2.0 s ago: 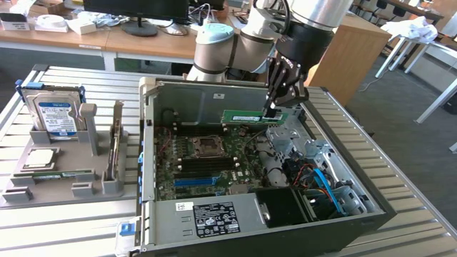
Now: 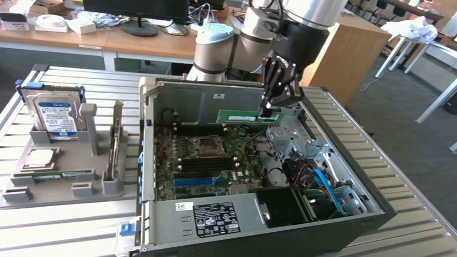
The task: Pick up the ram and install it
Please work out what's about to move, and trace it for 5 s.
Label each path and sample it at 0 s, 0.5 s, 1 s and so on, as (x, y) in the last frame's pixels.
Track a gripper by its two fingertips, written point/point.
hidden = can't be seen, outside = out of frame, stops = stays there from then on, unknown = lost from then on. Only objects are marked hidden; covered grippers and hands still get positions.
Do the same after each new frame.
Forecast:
green RAM stick: (250, 117) (247, 117) (244, 117) (242, 117) (239, 117) (236, 117) (233, 118) (230, 118) (228, 118) stops
gripper: (263, 115)/(263, 116) (257, 115)/(257, 115) (253, 114)/(253, 115) (253, 114)/(253, 115) (253, 115)/(253, 115) (253, 115)/(253, 115) (249, 115)/(249, 115) (244, 115)/(244, 116) (242, 115)/(242, 116) stops

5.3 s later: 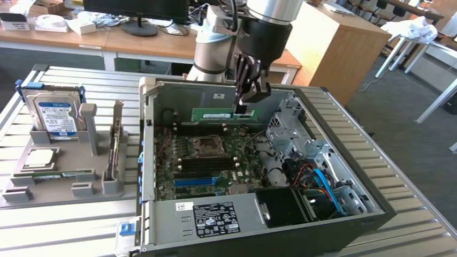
green RAM stick: (226, 115) (225, 114) (224, 113) (223, 111) (222, 113) (222, 114) (221, 116) (221, 117) (220, 119) stops
gripper: (238, 112)/(238, 112) (236, 110)/(237, 111) (235, 109)/(235, 110) (234, 108)/(234, 109) (234, 109)/(234, 109) (234, 110)/(234, 110) (233, 112)/(233, 112) (232, 114)/(232, 115) (231, 116)/(232, 117) (231, 118)/(231, 119) (230, 120)/(230, 121)

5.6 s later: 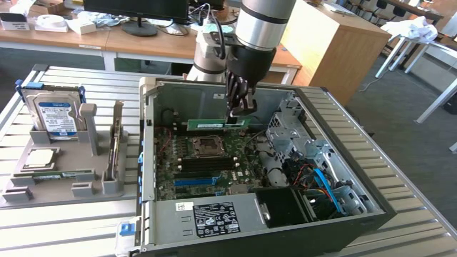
green RAM stick: (218, 124) (218, 126) (217, 128) (217, 130) (216, 132) (216, 134) (215, 135) (215, 137) (214, 139) stops
gripper: (229, 122)/(230, 123) (229, 124)/(229, 125) (228, 126)/(228, 126) (228, 128)/(228, 128) (227, 130)/(227, 130) (226, 132)/(227, 132) (226, 133)/(226, 134) (226, 135)/(226, 135) (225, 137)/(225, 137) (224, 139)/(224, 139) (223, 140)/(224, 141)

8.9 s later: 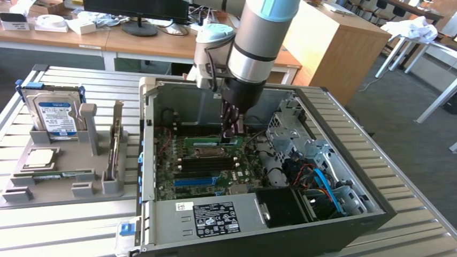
green RAM stick: (214, 143) (214, 143) (214, 144) (214, 145) (214, 146) (214, 148) (213, 149) (213, 150) stops
gripper: (223, 142)/(223, 143) (224, 142)/(224, 143) (224, 142)/(224, 143) (223, 144)/(223, 145) (223, 146)/(223, 146) (223, 147)/(223, 148) (222, 148)/(222, 149) (222, 150)/(222, 150) stops

